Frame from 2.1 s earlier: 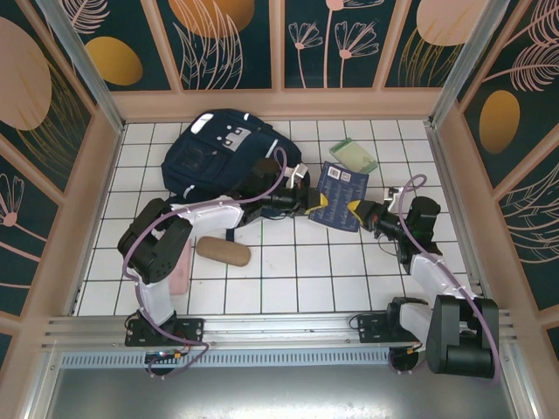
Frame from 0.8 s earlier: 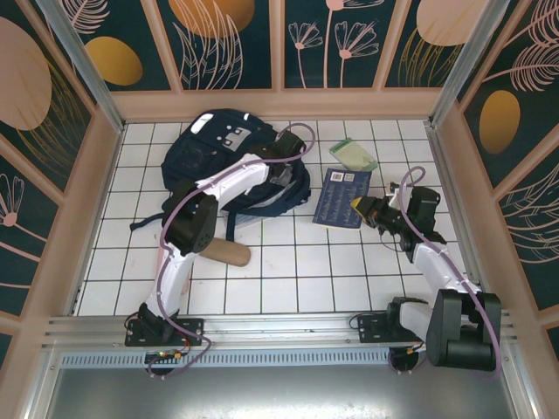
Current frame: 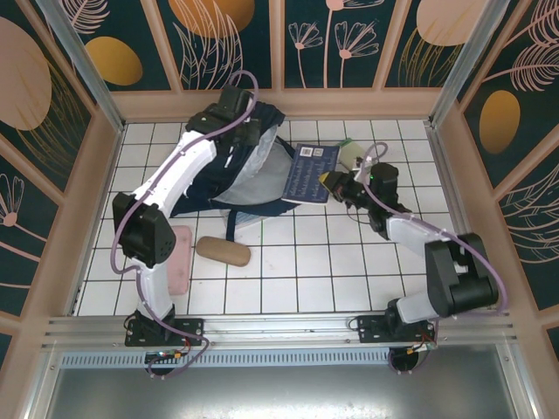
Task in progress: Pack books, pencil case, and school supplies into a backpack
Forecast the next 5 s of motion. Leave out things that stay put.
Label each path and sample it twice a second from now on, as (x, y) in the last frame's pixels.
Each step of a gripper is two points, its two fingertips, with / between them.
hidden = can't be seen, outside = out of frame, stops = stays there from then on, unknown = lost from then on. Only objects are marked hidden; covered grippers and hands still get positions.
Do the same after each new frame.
dark blue book: (311, 174) (270, 156) hidden hidden hidden hidden hidden hidden hidden hidden hidden
green notepad: (354, 157) (354, 157) (354, 157) (354, 157) (354, 157) (354, 157) (352, 166) (350, 182) (348, 197) (344, 218) (344, 218)
left gripper: (259, 133)/(258, 137) (250, 122)/(249, 127) (251, 122)/(250, 127) (249, 120)/(248, 124) (249, 120)/(248, 124) (251, 123)/(251, 128) (255, 127)/(254, 132) (258, 131)/(257, 136) (262, 135)/(261, 140) (275, 141)/(273, 149) (305, 171)/(302, 181)
right gripper: (319, 178)/(321, 182) (278, 159)/(280, 163) (249, 155)/(251, 161) (248, 154)/(252, 165) (265, 152)/(271, 165) (308, 146)/(315, 160) (330, 155)/(337, 168) (338, 174)/(345, 186) (346, 193)/(353, 203) (345, 210)/(352, 221) (353, 218)/(360, 229)

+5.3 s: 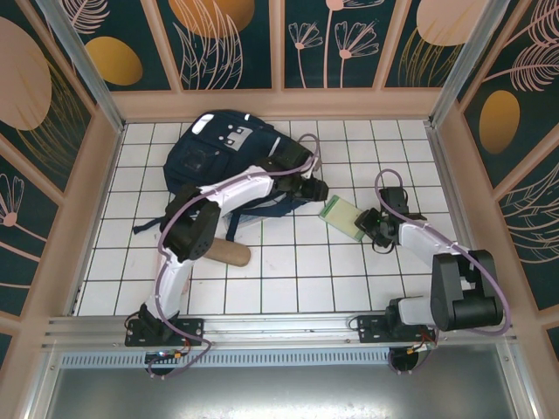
green notepad: (344, 218) (344, 218) (345, 216) (348, 212) (348, 203) (348, 193) (349, 188) (349, 188) (348, 190) (348, 193) (343, 194)
left gripper: (323, 189)/(319, 200) (329, 203)/(322, 212) (333, 207)/(325, 216) (335, 204)/(327, 214) (336, 197)/(330, 205) (337, 190)/(332, 196) (338, 186)/(333, 191) (334, 181)/(331, 188) (313, 169)/(310, 178) (290, 166)/(287, 174) (287, 167)/(284, 172)
right gripper: (358, 223)/(364, 234) (358, 223)/(364, 234) (359, 222)/(365, 233) (361, 217)/(367, 231) (362, 208)/(368, 225) (363, 199)/(370, 220) (363, 193)/(370, 214) (362, 193)/(370, 207) (363, 194)/(368, 204) (363, 196)/(368, 204) (357, 197)/(362, 205)

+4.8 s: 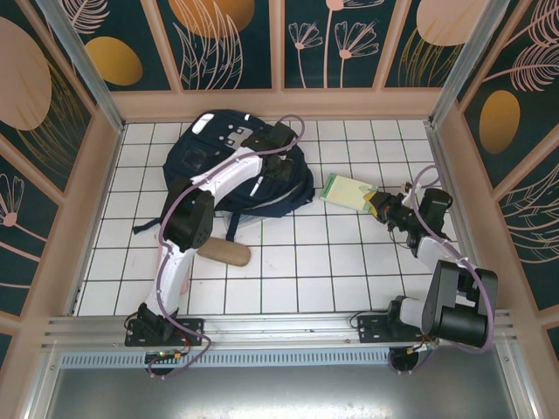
green notepad: (348, 193) (334, 196) (298, 169) (262, 143) hidden hidden hidden hidden hidden hidden hidden
clear plastic ruler set pack: (246, 208) (246, 208) (247, 208) (248, 208) (248, 208) (248, 208) (248, 208) (249, 208) (250, 208) (253, 206) (258, 204)
left gripper: (289, 174)/(286, 179) (284, 157)/(281, 161) (269, 136)/(267, 141) (254, 114)/(253, 120) stops
right gripper: (363, 196)/(368, 204) (348, 197)/(353, 205) (311, 171)/(316, 179) (274, 145)/(279, 153) (272, 148)/(274, 157) (270, 150)/(269, 162) (268, 161)/(268, 174) (269, 185)/(272, 196) (269, 208)/(276, 218) (269, 216)/(278, 225) (270, 213)/(277, 222)

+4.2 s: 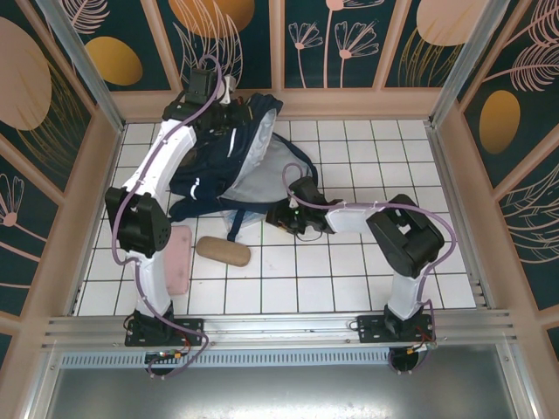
navy backpack: (240, 161) (241, 158) (242, 156) (242, 155) (242, 156) (241, 157) (238, 160) (224, 161) (220, 159) (217, 157) (214, 155)
clear plastic ruler set pack: (250, 208) (255, 206) (260, 203) (264, 203) (268, 205) (271, 206) (271, 208) (256, 218) (269, 224) (282, 230) (294, 236)
left gripper: (252, 113)/(251, 118) (253, 112)/(252, 117) (254, 112)/(253, 117) (255, 113)/(254, 118) (256, 115)/(255, 120) (257, 120)/(256, 125) (260, 134)/(259, 140) (241, 160)/(240, 167) (251, 177)/(249, 185) (260, 195)/(258, 203) (270, 213)/(267, 222)
right gripper: (269, 217)/(278, 227) (269, 214)/(277, 224) (270, 212)/(277, 221) (275, 213)/(282, 223) (284, 218)/(290, 228) (290, 221)/(296, 231) (287, 215)/(293, 225) (263, 214)/(270, 223) (275, 216)/(281, 224) (287, 218)/(293, 226) (299, 220)/(304, 228)

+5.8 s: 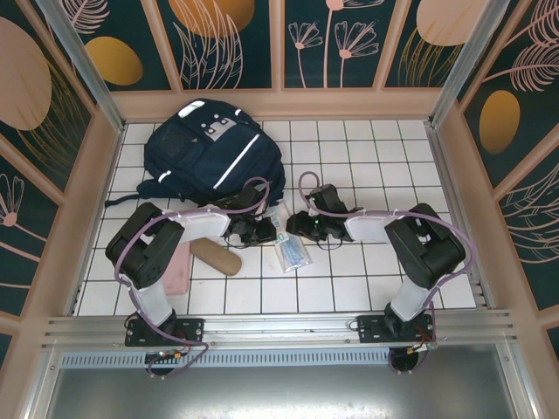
navy backpack: (214, 155) (214, 155) (214, 156) (214, 156) (214, 156) (217, 158) (229, 162) (231, 161) stops
clear plastic ruler set pack: (287, 236) (284, 237) (296, 229) (307, 220) (314, 213) (311, 200) (297, 184) (268, 164) (251, 153) hidden hidden
left gripper: (277, 233)/(275, 239) (277, 233)/(275, 239) (270, 210)/(268, 216) (263, 187)/(260, 192) (261, 174)/(257, 178) (260, 157)/(257, 162) (259, 132)/(257, 136) (253, 122)/(252, 127) (249, 115)/(248, 121) stops
right gripper: (287, 227)/(290, 236) (283, 232)/(286, 239) (294, 225)/(298, 231) (306, 219)/(310, 224) (311, 213)/(316, 217) (309, 201)/(313, 206) (297, 185)/(301, 190) (270, 165)/(274, 171) (250, 153)/(254, 159) (246, 153)/(249, 161) (248, 154)/(251, 167)

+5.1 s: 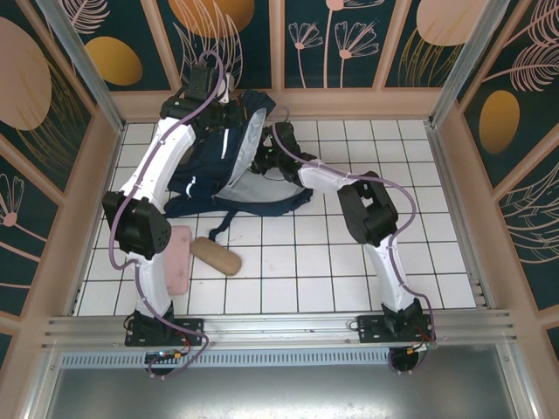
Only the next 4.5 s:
pink pencil case: (173, 260) (173, 260) (173, 260) (173, 260) (176, 260) (183, 259) (215, 255) (233, 258) stops
brown glasses case: (216, 256) (216, 256) (216, 256) (216, 256) (218, 256) (224, 258) (240, 262) (258, 270) stops
left gripper: (247, 112)/(246, 117) (247, 112)/(246, 117) (247, 115)/(246, 125) (214, 148)/(211, 159) (185, 201)/(175, 215) (186, 236)/(167, 261) (213, 229)/(197, 253) (233, 225)/(217, 250) (227, 230)/(212, 249) (223, 235)/(211, 250)
right gripper: (249, 155)/(252, 168) (257, 158)/(257, 175) (263, 166)/(270, 179) (266, 184)/(271, 195) (266, 194)/(270, 204) (266, 197)/(269, 208) (260, 199)/(264, 209) (253, 210)/(257, 220) (241, 225)/(245, 235) (233, 223)/(237, 233)

